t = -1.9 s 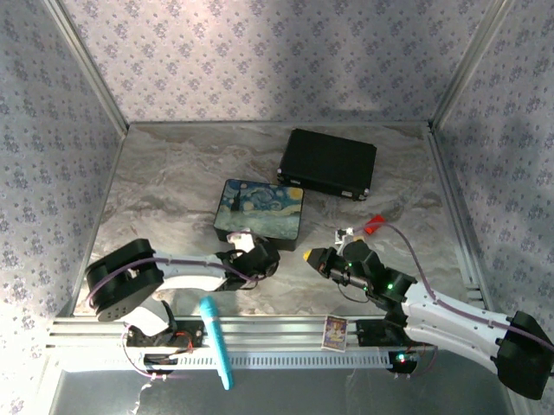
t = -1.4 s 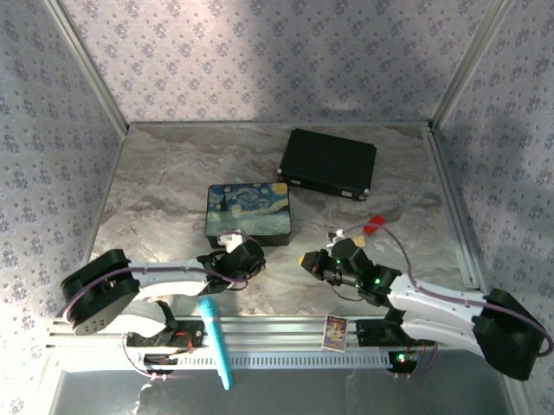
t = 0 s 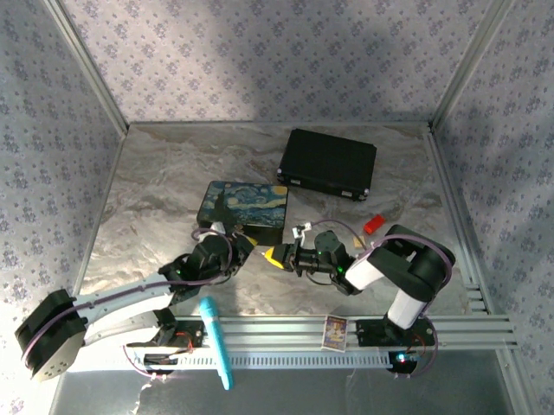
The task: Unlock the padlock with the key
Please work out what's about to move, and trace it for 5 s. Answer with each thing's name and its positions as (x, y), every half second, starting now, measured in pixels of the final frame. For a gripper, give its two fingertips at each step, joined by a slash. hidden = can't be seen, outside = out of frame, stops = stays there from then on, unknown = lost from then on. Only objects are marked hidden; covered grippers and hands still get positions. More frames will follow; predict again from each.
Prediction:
Starry Night painted box: (243, 212) (243, 212) (243, 212) (244, 213) (245, 214) (246, 216) (247, 218) (250, 218) stops
brass padlock: (248, 243) (248, 243) (249, 242) (251, 242) (253, 241) (255, 242) (256, 243) (259, 249) (261, 253) stops
small silver key: (260, 252) (260, 251) (261, 249) (263, 248) (265, 247) (267, 247) (268, 249) (271, 256) (272, 262) stops
robot's left gripper: (252, 245)/(253, 244) (251, 247)/(252, 246) (252, 246)/(253, 245) (255, 247)/(256, 246) (259, 244)/(259, 243) (260, 244)/(261, 242) (262, 247)/(262, 246) (264, 256)/(265, 254) (267, 259)/(268, 258) stops
robot's right gripper: (267, 254)/(267, 254) (265, 251)/(265, 251) (261, 247)/(261, 248) (261, 247)/(261, 247) (264, 243)/(264, 244) (265, 240)/(266, 244) (288, 244)/(290, 246) (283, 251)/(299, 240) (274, 268)/(282, 253) (274, 263)/(280, 253) (273, 264)/(277, 256)

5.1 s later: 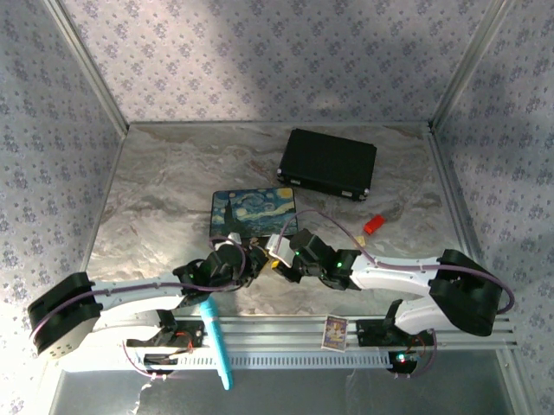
Starry Night painted box: (254, 220) (252, 219) (249, 221) (245, 222) (241, 219) (237, 216) (236, 214) (236, 214) (236, 214) (243, 215) (245, 215)
brass padlock: (262, 253) (262, 252) (257, 258) (253, 263) (249, 265) (244, 260) (241, 259) hidden hidden hidden (242, 258)
small silver key: (273, 263) (274, 262) (269, 266) (264, 270) (260, 273) hidden hidden hidden hidden hidden (247, 269)
robot's left gripper: (269, 259)/(269, 258) (269, 259)/(270, 258) (262, 263)/(263, 262) (256, 268)/(257, 268) (250, 268)/(251, 268) (242, 265)/(245, 264) (237, 265)/(242, 264) (238, 266)/(245, 266) (245, 266)/(251, 267) (236, 257)/(267, 260) (203, 250)/(234, 242)
robot's right gripper: (274, 263)/(277, 256) (275, 262)/(276, 260) (281, 259)/(289, 253) (289, 234)/(315, 234) (273, 221)/(295, 221) (269, 220)/(290, 221) (267, 220)/(288, 221) (267, 220)/(288, 221) (267, 220)/(288, 221) (271, 223)/(297, 222) (270, 227)/(299, 219)

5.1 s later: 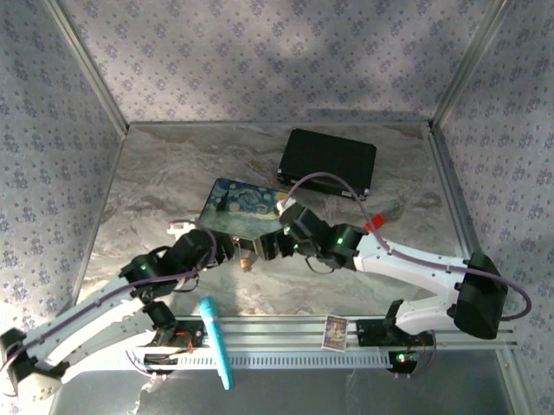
Starry Night painted box: (245, 215) (245, 215) (245, 215) (245, 215) (258, 216) (271, 216) (272, 214) (272, 212) (273, 209) stops
brass padlock: (242, 258) (242, 258) hidden hidden hidden (284, 257) (284, 258) (283, 255) (282, 253) stops
robot's left gripper: (198, 253)/(227, 243) (193, 265)/(219, 251) (195, 268)/(220, 254) (197, 268)/(222, 254) (197, 261)/(225, 252) (241, 231)/(266, 252) (256, 233)/(265, 249) (261, 236)/(264, 242) (263, 234)/(266, 240) stops
robot's right gripper: (261, 241)/(289, 231) (242, 267)/(264, 258) (239, 264)/(257, 257) (244, 263)/(254, 259) (258, 266)/(264, 263) (286, 267)/(292, 266) (286, 265)/(292, 266) (282, 260)/(288, 262) (279, 255)/(284, 257) (278, 251)/(282, 254) (283, 249)/(287, 252)

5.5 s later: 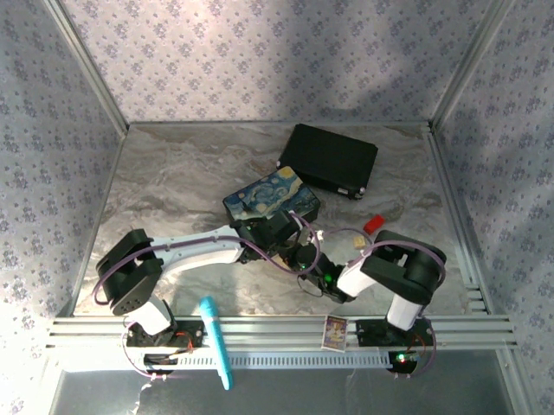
Starry Night painted box: (272, 206) (272, 206) (272, 206) (271, 206) (269, 206) (266, 205) (262, 205) (259, 205) (253, 204) stops
brass padlock: (283, 249) (288, 244) (293, 243) (297, 244) (303, 247) (311, 254) (320, 261) stops
robot's left gripper: (267, 232)/(270, 238) (267, 234)/(270, 239) (267, 233)/(270, 239) (266, 232)/(270, 237) (261, 230)/(267, 238) (256, 229)/(264, 240) (255, 229)/(264, 241) (241, 226)/(261, 248) (211, 222)/(237, 238) (199, 216)/(231, 226) (143, 213)/(176, 204)
robot's right gripper: (281, 244)/(284, 247) (289, 234)/(292, 238) (295, 237)/(298, 241) (299, 245)/(304, 248) (300, 249)/(306, 251) (301, 264)/(307, 266) (318, 269)/(324, 271) (325, 272)/(333, 271) (319, 271)/(334, 270) (314, 245)/(344, 248) (375, 220)/(406, 226)

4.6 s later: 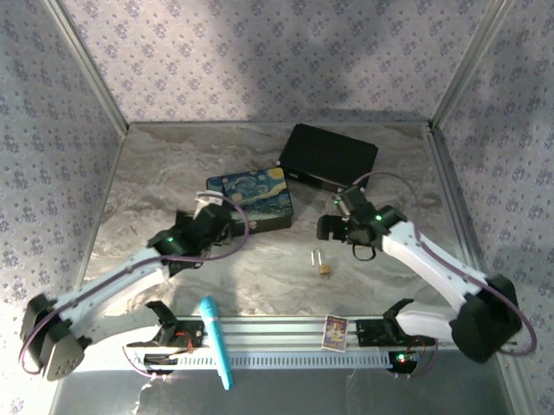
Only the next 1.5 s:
robot's left gripper: (191, 214)/(225, 220) (137, 218)/(169, 207) (146, 212)/(175, 204) (155, 200)/(184, 196)
robot's right gripper: (324, 231)/(355, 235) (381, 219)/(413, 225) (381, 202)/(411, 208) (374, 199)/(404, 203)

